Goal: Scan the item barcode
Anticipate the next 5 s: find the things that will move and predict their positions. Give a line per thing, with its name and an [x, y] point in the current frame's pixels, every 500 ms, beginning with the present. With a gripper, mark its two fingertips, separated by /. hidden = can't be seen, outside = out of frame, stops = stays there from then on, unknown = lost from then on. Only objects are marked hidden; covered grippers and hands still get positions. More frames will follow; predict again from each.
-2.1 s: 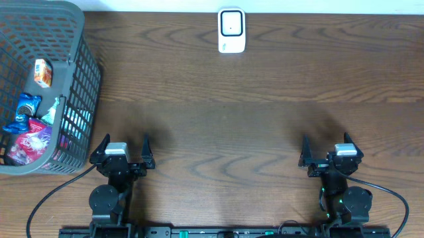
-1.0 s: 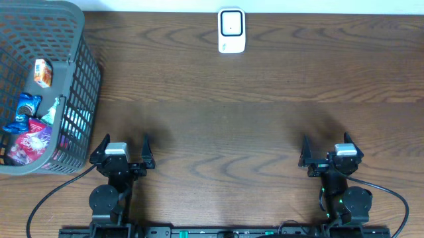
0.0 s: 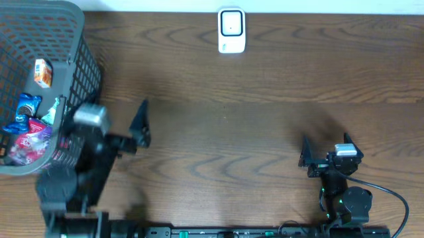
red and purple packet: [36, 142] hidden [36, 142] [36, 142] [36, 142] [36, 142] [37, 142] [41, 140] [40, 141] [53, 137] [117, 114]
robot's left gripper: [102, 88]/[147, 100] [71, 13]/[123, 19] outside/[9, 5] outside/[0, 76] [14, 140]/[35, 116] [35, 150]/[51, 133] [39, 147]/[55, 130] [29, 131]/[43, 111] [49, 144]/[60, 131] [44, 129]/[45, 127] [6, 66]/[8, 63]

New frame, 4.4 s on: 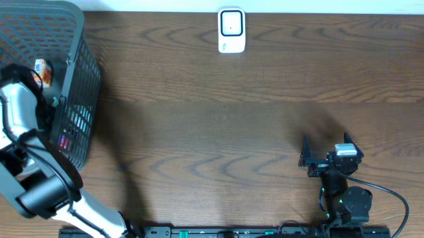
red and purple packet: [40, 141] [104, 119] [168, 97] [232, 74] [256, 88] [261, 91] stops
mint green packet: [64, 114] [64, 114] [64, 114] [64, 114] [64, 114] [64, 114] [64, 114] [63, 114] [61, 114] [48, 94] [142, 60]
robot's left gripper: [51, 138]/[52, 136] outside [156, 47]/[158, 46] [239, 73]/[241, 73] [247, 85]/[270, 90] [99, 18]/[130, 9] outside/[10, 77] [47, 111]/[64, 96] [59, 117]/[68, 109] [38, 91]/[40, 90] [101, 18]/[104, 17]

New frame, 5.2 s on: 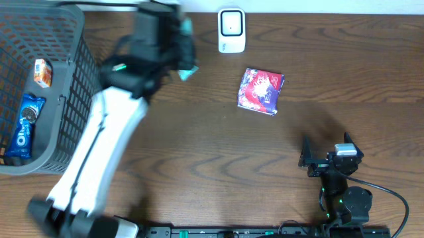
red and purple packet: [261, 91] [263, 91] [269, 90] [275, 90] stops
mint green packet: [186, 49] [219, 80] [234, 96] [229, 96] stops
blue Oreo pack: [25, 126] [25, 126] [25, 126] [25, 126] [25, 126] [25, 126] [25, 126] [25, 125] [26, 125] [35, 112] [67, 64]
robot's left gripper: [184, 43]/[187, 43] [225, 86]/[227, 86] [251, 94]/[253, 95] [219, 84]/[237, 88] [175, 28]/[199, 28] outside/[25, 38] outside/[22, 98] [17, 122]/[38, 116] [24, 126]/[39, 121] [29, 121]/[30, 120] outside

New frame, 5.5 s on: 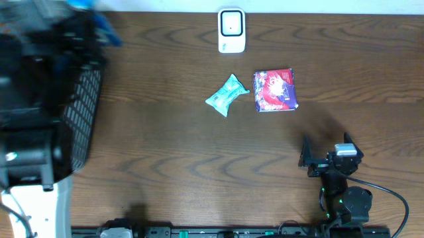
blue Oreo pack: [96, 20] [158, 60] [207, 93] stops
small orange and white pack: hidden hidden [43, 73] [43, 73] [43, 73] [43, 73] [43, 73] hidden hidden [45, 16] [195, 28]
robot's left gripper: [91, 11]/[93, 11] [175, 57]/[176, 57] [197, 94]/[210, 88] [172, 55]/[200, 47] outside/[19, 8] [4, 69]/[33, 58] [21, 70]/[47, 63] [46, 75]/[50, 73] [14, 48]/[17, 46] [47, 5]/[51, 3] [214, 51]/[217, 50]

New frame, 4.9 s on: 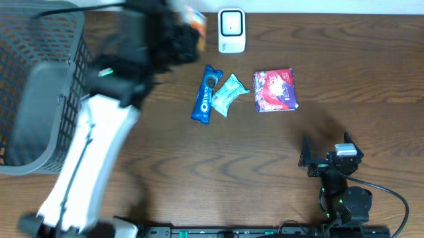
small orange and white pack: [195, 28] hidden hidden [249, 135] [249, 135] [251, 123] [252, 109] [251, 99] stops
robot's left gripper: [197, 38]/[201, 37] [233, 86]/[247, 87] [228, 81]/[248, 81] [223, 117]/[249, 118] [228, 131]/[257, 129] [241, 133]/[243, 133] [249, 100]/[251, 100] [238, 86]/[261, 92] [208, 69]/[236, 73] [141, 102]/[179, 100] [115, 113]/[153, 102]

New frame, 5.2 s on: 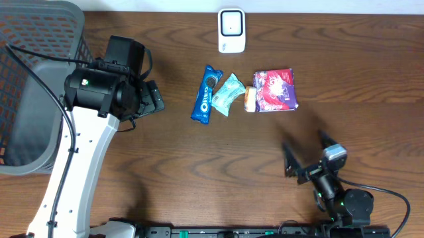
red and purple packet: [275, 90] [275, 90] [275, 90] [275, 90] [275, 90] [275, 90] [275, 90] [275, 90] [298, 79] [308, 76] [298, 84]
small orange and white pack: [250, 99] [250, 99] [250, 99] [247, 99] [242, 98] [239, 97] [242, 98] stops
robot's right gripper: [284, 145]/[315, 132] [289, 151]/[324, 125] [289, 92]/[323, 77] [276, 88]/[301, 85] [254, 98]/[259, 98] [233, 93]/[244, 93] [290, 73]/[315, 76] [282, 95]/[289, 97] [305, 86]/[305, 86] [335, 73]/[335, 73] [269, 78]/[291, 75]

